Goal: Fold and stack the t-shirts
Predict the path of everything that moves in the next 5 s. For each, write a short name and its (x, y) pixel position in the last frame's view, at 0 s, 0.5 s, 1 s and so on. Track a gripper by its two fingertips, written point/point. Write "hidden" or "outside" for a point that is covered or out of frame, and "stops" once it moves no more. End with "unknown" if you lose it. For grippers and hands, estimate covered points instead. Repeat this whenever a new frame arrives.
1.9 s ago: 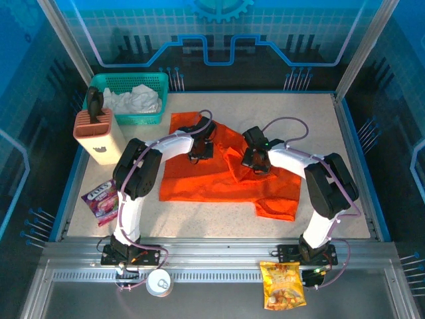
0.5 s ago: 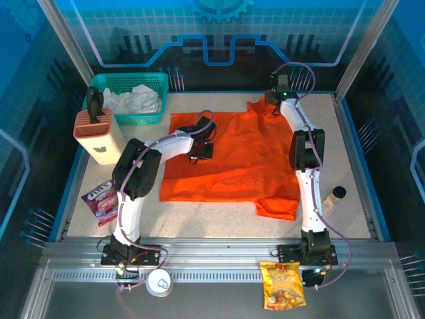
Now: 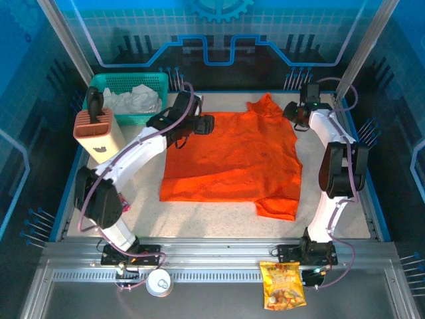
orange t-shirt: (235, 158) (236, 157) (239, 160) (242, 163) (244, 164) (242, 165) (241, 166) (244, 171) stops
robot's left gripper: (193, 116)/(211, 117) (181, 130)/(201, 131) (181, 120)/(196, 119) (183, 109)/(197, 108) (186, 115)/(197, 114) (181, 96)/(194, 95) (170, 96)/(186, 95) (176, 112)/(190, 111) (178, 125)/(188, 125) (180, 117)/(190, 117) (181, 121)/(189, 121)
robot's right gripper: (290, 113)/(298, 118) (280, 127)/(287, 132) (287, 133)/(294, 139) (292, 138)/(299, 143) (293, 139)/(301, 145) (246, 138)/(263, 139) (200, 181)/(213, 180) (207, 191)/(220, 191) stops

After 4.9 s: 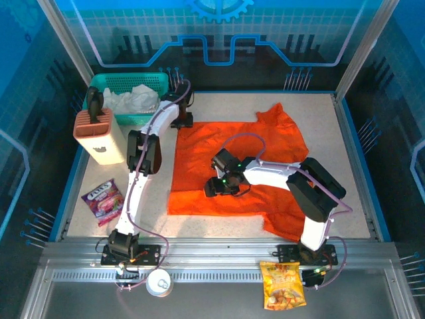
robot's right gripper: (209, 193)/(221, 192) (210, 192)/(223, 192) (214, 164)/(228, 165) (273, 112)/(287, 115) (282, 118)/(295, 118) (291, 127)/(291, 127) (278, 131)/(278, 131) (261, 153)/(271, 156) (276, 133)/(288, 138) (275, 139)/(283, 143) (280, 137)/(280, 137)

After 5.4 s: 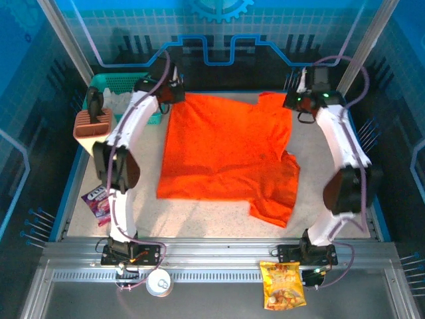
orange t-shirt: (231, 153) (238, 155) (244, 158) (244, 150) (243, 143) (244, 139) (244, 143) (244, 149) stops
robot's left gripper: (178, 90)/(178, 90) (142, 75)/(142, 75) (93, 94)/(94, 94) (142, 86)/(142, 86) (186, 93)/(186, 93) (188, 90)/(188, 90) (186, 99)/(186, 99) (186, 108)/(186, 108) (182, 117)/(186, 117) (172, 109)/(186, 109) (192, 100)/(193, 100)
robot's right gripper: (291, 100)/(291, 100) (346, 95)/(346, 95) (398, 116)/(399, 115) (337, 77)/(337, 77) (294, 78)/(294, 78) (295, 91)/(296, 91) (301, 94)/(301, 94) (296, 119)/(296, 119) (294, 130)/(294, 130) (286, 139)/(298, 141) (279, 120)/(279, 120)

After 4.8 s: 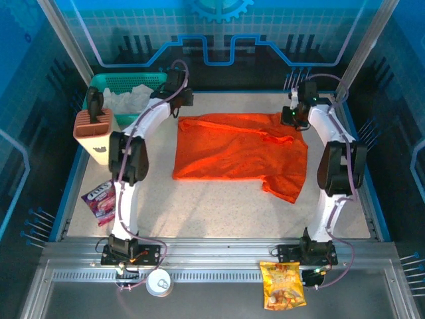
robot's left gripper: (186, 91)/(188, 91) (193, 120)/(193, 120) (186, 119)/(186, 119) (147, 125)/(163, 121) (160, 183)/(174, 175) (169, 182)/(180, 175) (173, 181)/(180, 178) (175, 179)/(175, 179) stops
robot's right gripper: (285, 120)/(287, 121) (268, 130)/(269, 130) (267, 144)/(267, 145) (272, 124)/(282, 126) (269, 147)/(280, 148) (269, 150)/(281, 151) (269, 151)/(281, 152) (266, 158)/(279, 149) (280, 214)/(280, 197) (287, 208)/(287, 194) (288, 209)/(287, 202)

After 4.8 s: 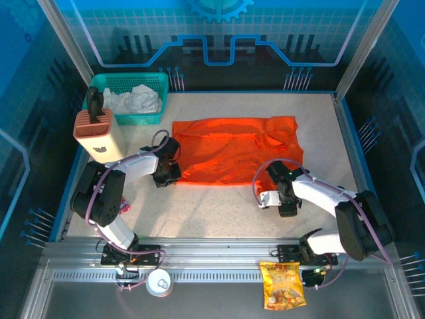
orange t-shirt: (239, 155) (241, 156) (241, 153) (239, 149) (238, 144) stops
robot's left gripper: (175, 177)/(175, 177) (176, 174)/(176, 174) (175, 156)/(176, 156) (170, 149)/(170, 149) (173, 145)/(173, 145) (174, 145)/(174, 145) (171, 147)/(176, 146) (161, 140)/(178, 135) (184, 136)/(185, 136) (194, 142)/(194, 142) (192, 142)/(192, 142)
robot's right gripper: (287, 211)/(287, 197) (287, 203)/(287, 203) (289, 170)/(289, 170) (292, 148)/(292, 148) (287, 138)/(287, 138) (287, 136)/(287, 136) (286, 135)/(287, 133) (297, 127)/(308, 121) (291, 160)/(298, 164) (291, 153)/(292, 154) (295, 163)/(295, 164)

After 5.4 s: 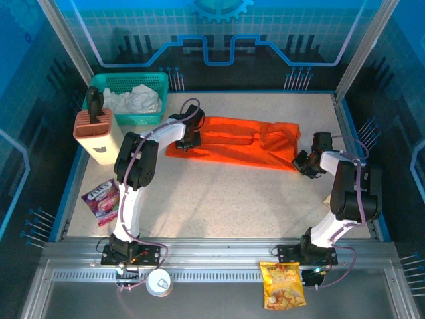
orange t-shirt: (234, 142) (232, 144) (232, 144) (229, 140) (220, 146) (230, 155) (228, 155) stops
robot's left gripper: (191, 142)/(191, 142) (193, 137)/(196, 137) (196, 119)/(197, 119) (191, 129)/(191, 129) (190, 156)/(191, 156) (219, 178)/(223, 178) (196, 157)/(205, 156) (190, 184)/(197, 183) (195, 191)/(201, 189) (201, 196)/(208, 194) (190, 131)/(215, 136)
robot's right gripper: (298, 167)/(298, 167) (300, 161)/(301, 162) (283, 158)/(283, 158) (276, 153)/(276, 153) (271, 130)/(271, 130) (259, 121)/(259, 121) (259, 123)/(260, 123) (242, 165)/(242, 165) (239, 157)/(239, 157) (244, 158)/(244, 158) (261, 127)/(271, 121)

